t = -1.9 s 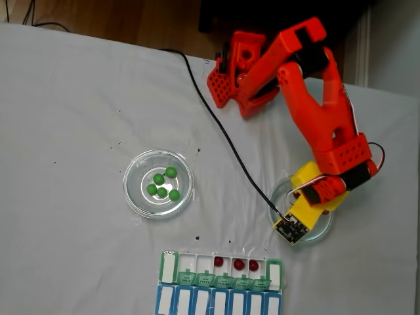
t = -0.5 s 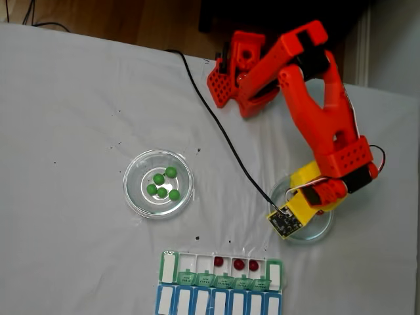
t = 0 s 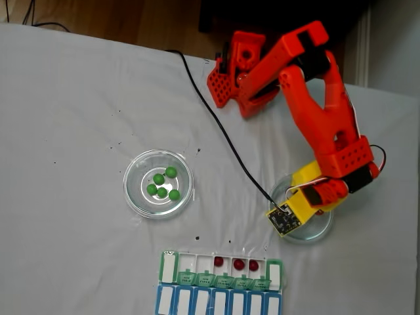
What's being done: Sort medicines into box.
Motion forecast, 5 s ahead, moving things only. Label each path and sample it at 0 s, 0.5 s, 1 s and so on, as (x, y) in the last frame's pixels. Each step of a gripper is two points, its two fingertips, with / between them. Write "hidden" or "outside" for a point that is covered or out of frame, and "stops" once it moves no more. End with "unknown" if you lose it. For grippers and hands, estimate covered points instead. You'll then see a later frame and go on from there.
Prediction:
robot gripper: (298, 195)/(305, 209) (302, 195)/(309, 209) (305, 195)/(312, 209) (308, 195)/(315, 210) (308, 196)/(315, 211) (304, 197)/(311, 211) (302, 197)/(309, 211) (301, 196)/(308, 210) (300, 195)/(307, 209) (302, 195)/(310, 209) (305, 193)/(312, 207)

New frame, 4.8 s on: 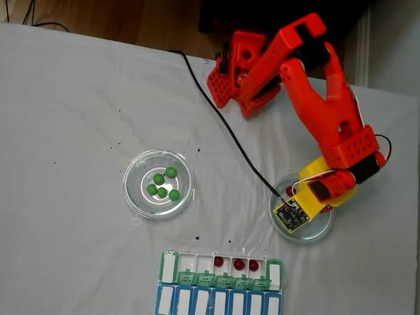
robot gripper: (305, 194)/(312, 207) (304, 193)/(311, 206) (303, 192)/(310, 206) (301, 191)/(308, 203) (299, 190)/(305, 200) (297, 188)/(303, 197) (304, 193)/(309, 202) (312, 199)/(318, 208) (290, 215)/(293, 224) (267, 230)/(269, 239) (247, 243)/(247, 252)

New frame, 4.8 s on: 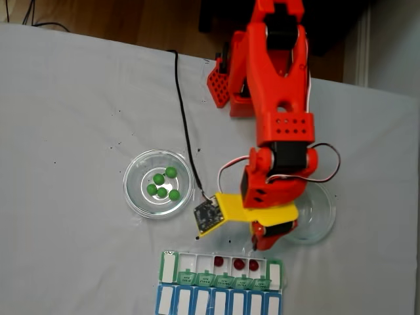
robot gripper: (254, 239)/(255, 249) (237, 248)/(237, 258) (220, 258)/(219, 267) (206, 264)/(205, 274) (208, 260)/(207, 271) (224, 250)/(223, 263) (283, 219)/(288, 232) (299, 199)/(306, 211) (296, 196)/(303, 209) (295, 195)/(302, 208) (294, 194)/(301, 206)

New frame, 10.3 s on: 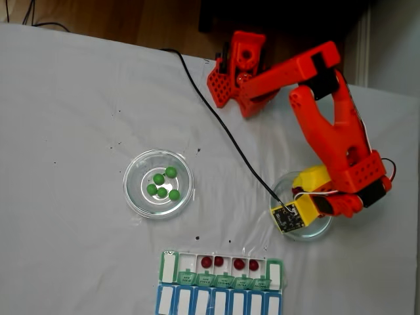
robot gripper: (295, 188)/(301, 199) (295, 187)/(301, 198) (295, 186)/(301, 198) (295, 186)/(301, 198) (296, 187)/(301, 197) (296, 188)/(301, 196) (303, 193)/(308, 202) (295, 205)/(299, 213) (262, 222)/(264, 231) (228, 240)/(228, 249) (205, 256)/(203, 265)

